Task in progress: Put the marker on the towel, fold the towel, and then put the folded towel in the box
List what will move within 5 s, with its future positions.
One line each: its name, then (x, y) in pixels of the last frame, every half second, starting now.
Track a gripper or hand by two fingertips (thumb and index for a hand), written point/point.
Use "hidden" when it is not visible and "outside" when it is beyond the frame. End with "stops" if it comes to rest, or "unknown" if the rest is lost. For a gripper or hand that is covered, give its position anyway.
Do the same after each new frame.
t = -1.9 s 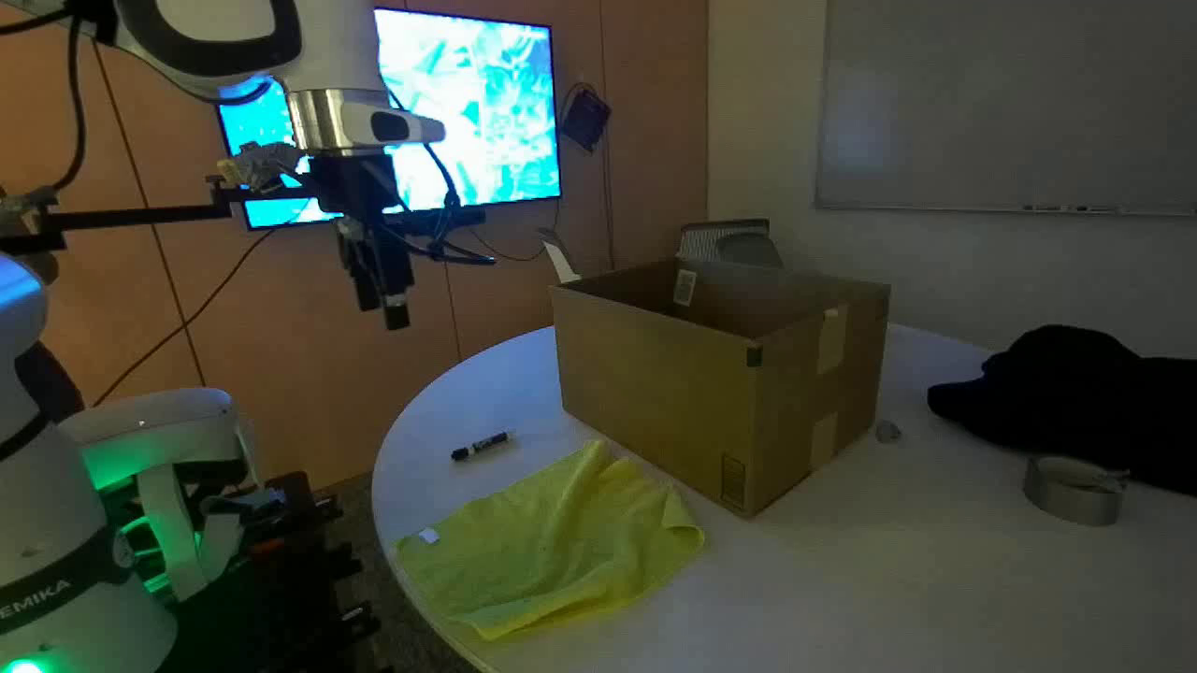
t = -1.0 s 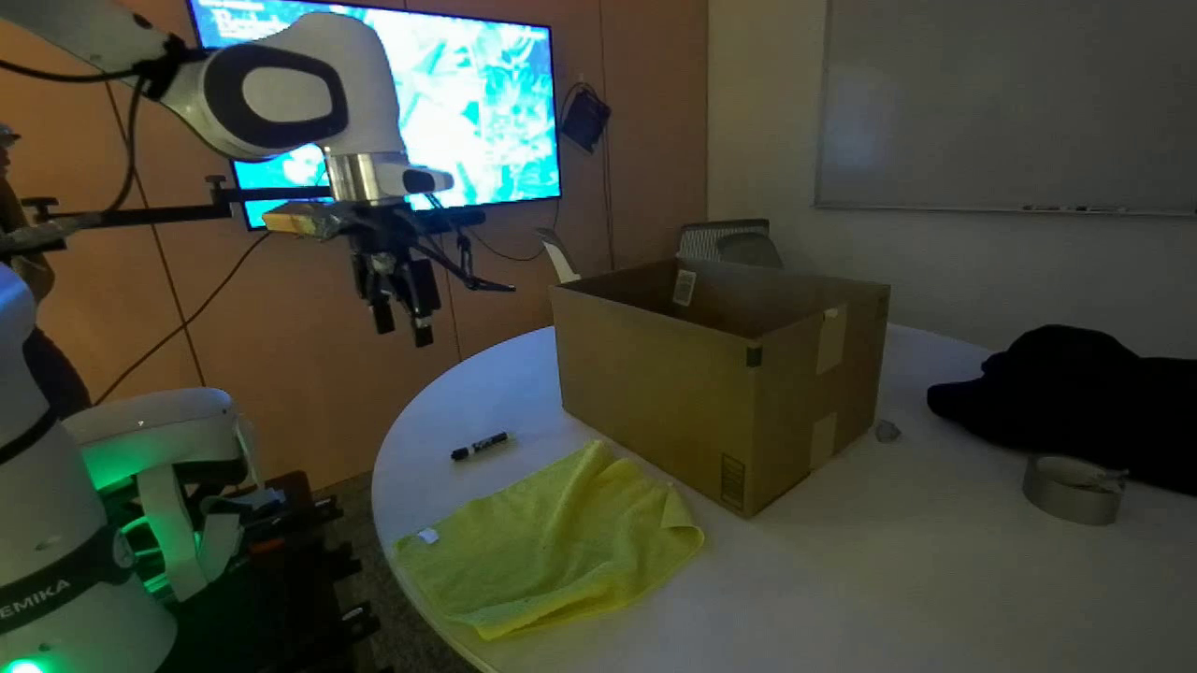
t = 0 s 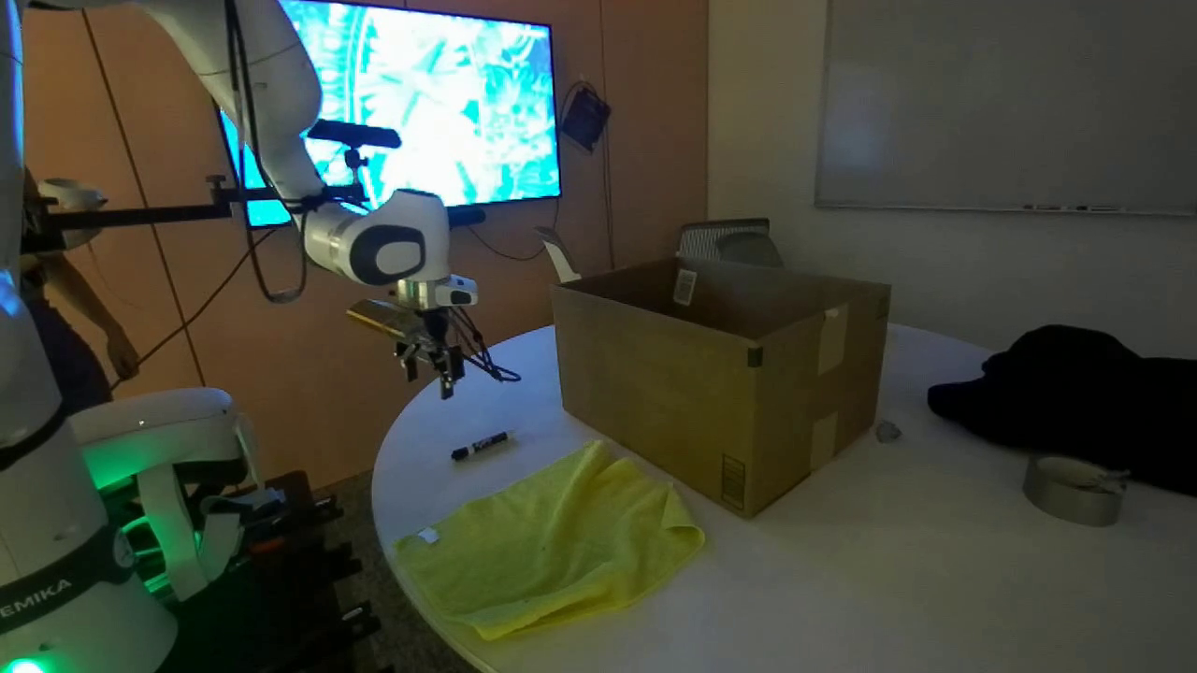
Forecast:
black and white marker: (481, 447) (481, 447) (481, 447) (481, 447) (492, 444) (511, 465) (534, 512) (541, 541) stops
gripper: (447, 396)/(413, 381) (466, 425)/(436, 407) (473, 452)/(447, 438) (470, 454)/(462, 450) (478, 452)/(471, 449) (502, 472)/(495, 467) (523, 528)/(518, 522) (526, 559)/(519, 549) (527, 552)/(511, 527) (504, 510)/(480, 488) (492, 509)/(461, 487)

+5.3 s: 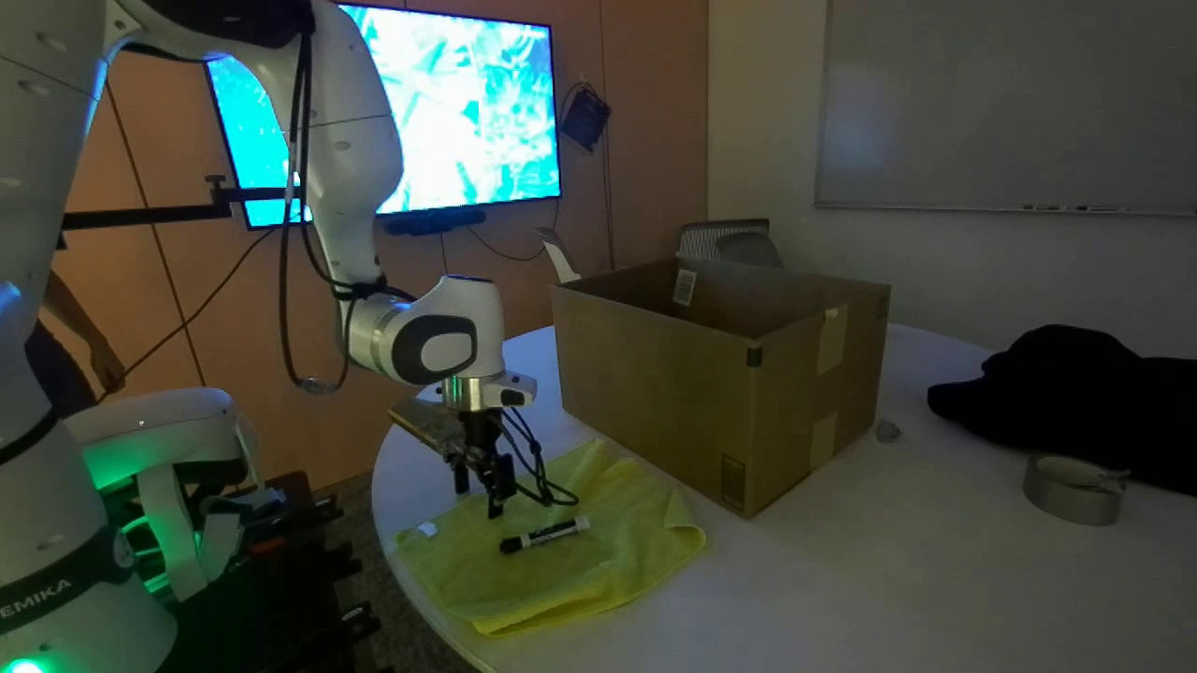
yellow towel: (554, 540) (554, 537) (554, 537) (555, 541) (557, 547) (559, 554) (559, 555) (559, 555) (559, 555) (561, 554) (578, 542)
gripper: (496, 516)/(464, 493) (494, 512)/(477, 500) (492, 491)/(490, 490) (512, 494)/(511, 493) (514, 539)/(514, 537) (514, 564)/(513, 535) (489, 581)/(492, 527) (468, 601)/(474, 547) (458, 597)/(460, 574) (461, 580)/(461, 578) (491, 551)/(491, 549)

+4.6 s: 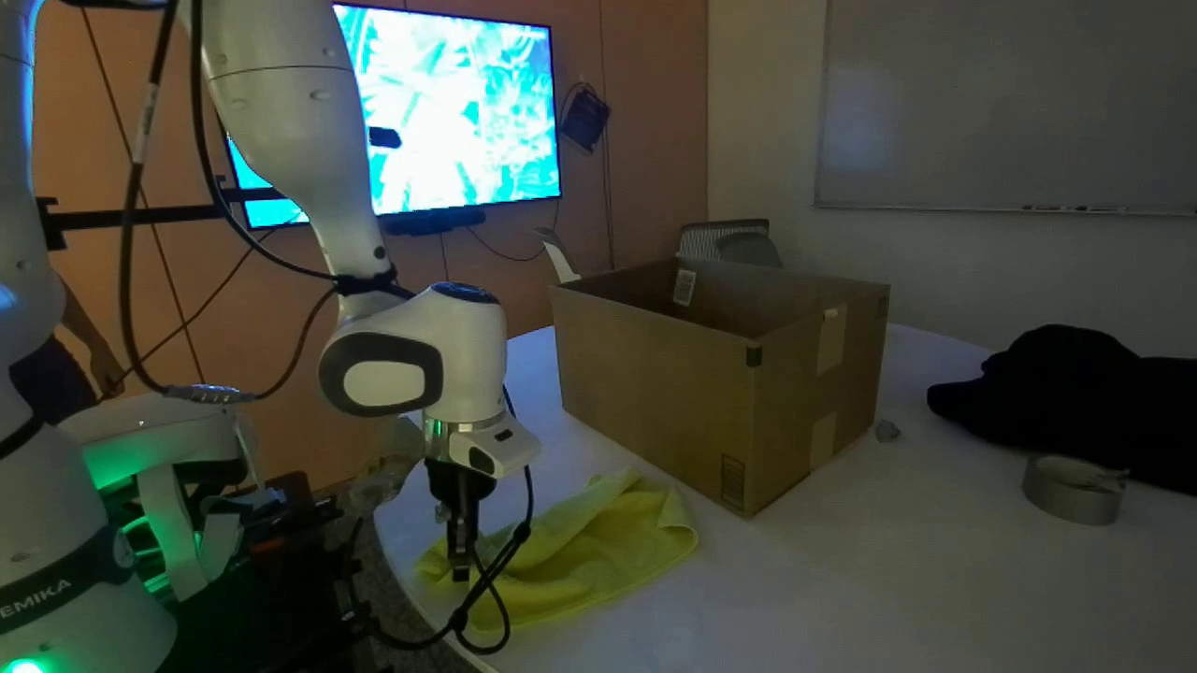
yellow towel: (561, 553) (582, 539) (612, 520) (627, 503) (630, 500) (630, 501) (624, 498) stops
human hand on the left: (122, 381)/(114, 398) (123, 380)/(114, 396) (122, 380)/(114, 394) (120, 376)/(113, 393) (118, 377)/(110, 393) (116, 378)/(107, 394) (114, 378)/(107, 394) (114, 378)/(107, 394) (100, 379)/(93, 397) (82, 381)/(75, 400) (76, 380)/(68, 399)
gripper: (463, 577)/(463, 576) (504, 538)/(504, 537) (550, 483)/(550, 482) (587, 438)/(587, 437) (603, 439)/(602, 438) (591, 450)/(584, 435) (576, 433)/(558, 408) (522, 451)/(501, 426) (517, 483)/(477, 467) (558, 471)/(503, 473) (590, 442)/(533, 460)

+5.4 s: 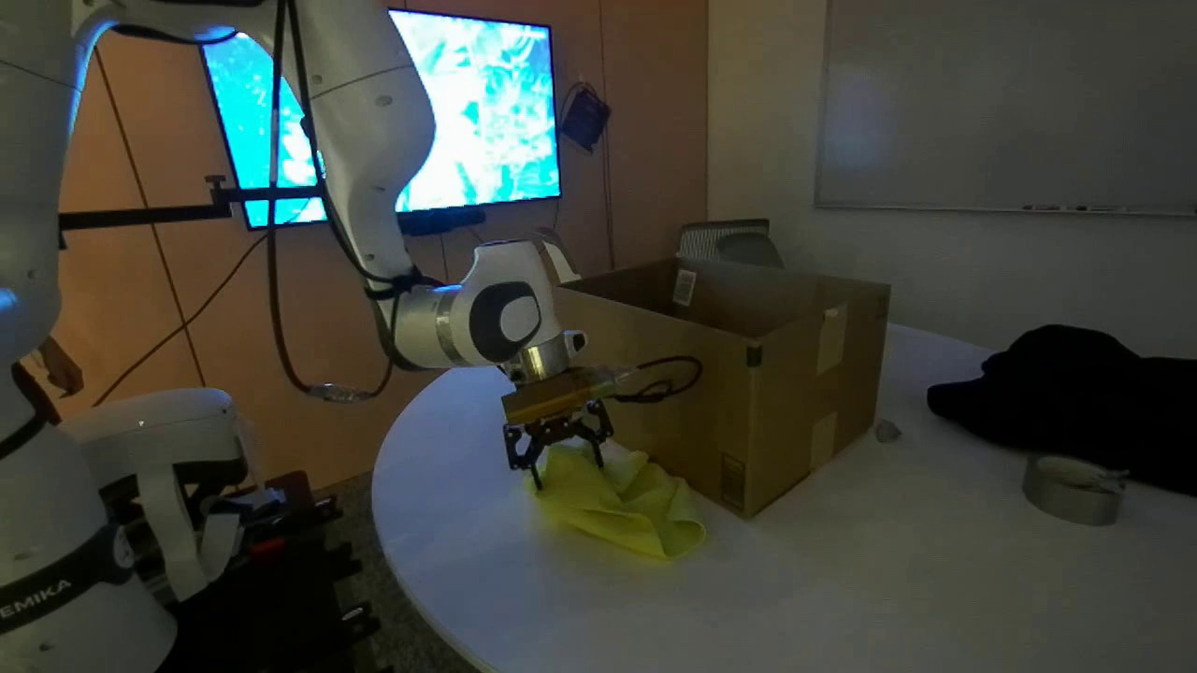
yellow towel: (619, 501) (627, 506) (634, 510) (620, 511) (576, 509) (572, 390) (597, 276) (623, 243) (649, 255) hidden hidden
human hand on the left: (80, 378)/(71, 394) (84, 375)/(75, 392) (88, 372)/(79, 389) (98, 373)/(89, 390) (112, 372)/(103, 389) (127, 369)/(118, 386) (132, 369)/(124, 386) (131, 367)/(125, 384) (129, 365)/(124, 382) (135, 368)/(130, 386) (142, 370)/(135, 389)
gripper: (597, 464)/(541, 485) (613, 493)/(557, 513) (608, 512)/(573, 524) (593, 518)/(578, 521) (553, 490)/(538, 489) (556, 376)/(543, 375) (585, 247)/(576, 248) (620, 196)/(614, 197) (645, 237)/(639, 236) (647, 275)/(627, 273) (626, 273)/(591, 272)

